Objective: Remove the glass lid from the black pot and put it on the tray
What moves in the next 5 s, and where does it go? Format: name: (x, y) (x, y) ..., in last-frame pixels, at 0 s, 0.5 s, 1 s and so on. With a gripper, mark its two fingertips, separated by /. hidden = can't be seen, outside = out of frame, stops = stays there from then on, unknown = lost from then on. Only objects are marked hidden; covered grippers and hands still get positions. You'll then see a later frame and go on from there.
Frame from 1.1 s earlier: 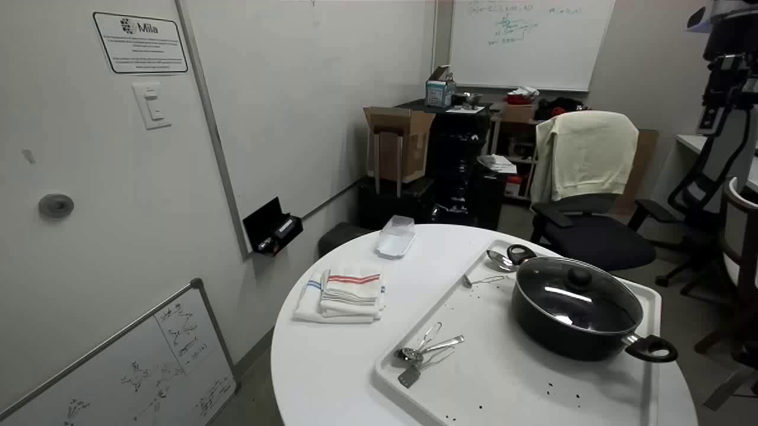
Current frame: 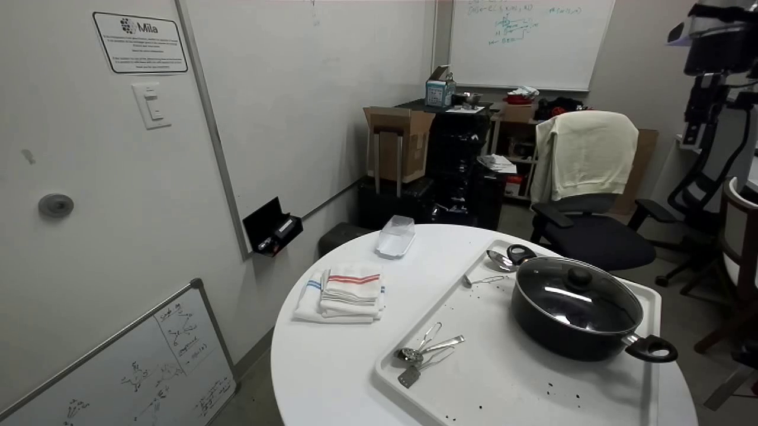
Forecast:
gripper: (696, 148)/(688, 150) (658, 179)/(644, 187) (623, 204)/(605, 216) (604, 227)/(585, 242) (593, 247)/(574, 263) (586, 257)/(568, 274) (588, 265)/(570, 282) (591, 268)/(573, 285) (586, 274)/(576, 284) (586, 273)/(576, 282) (581, 263)/(571, 272)

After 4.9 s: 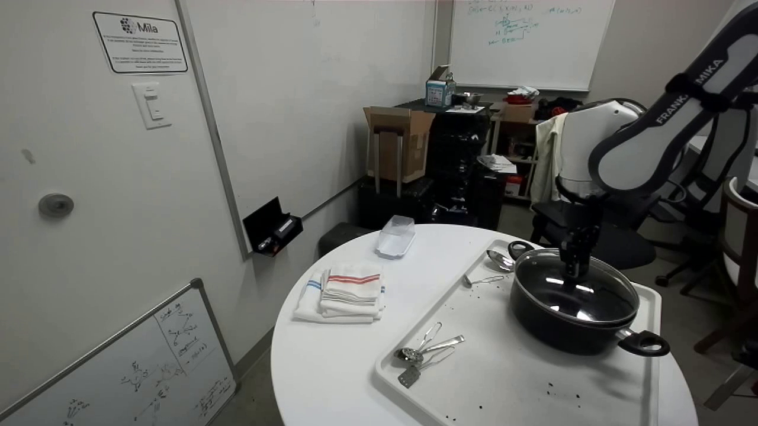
glass lid with black knob: (577, 285) (562, 264) (552, 268) (541, 278) (524, 300) (516, 326) (518, 351) (524, 371) (531, 386) (534, 397) (531, 396)
gripper: (583, 266)/(572, 275) (570, 245)/(560, 255) (558, 240)/(551, 251) (543, 254)/(541, 269) (523, 274)/(525, 292) (511, 295)/(518, 315) (510, 321)/(521, 344) (515, 337)/(529, 359) (519, 350)/(535, 372) (523, 361)/(539, 383) (523, 364)/(539, 385)

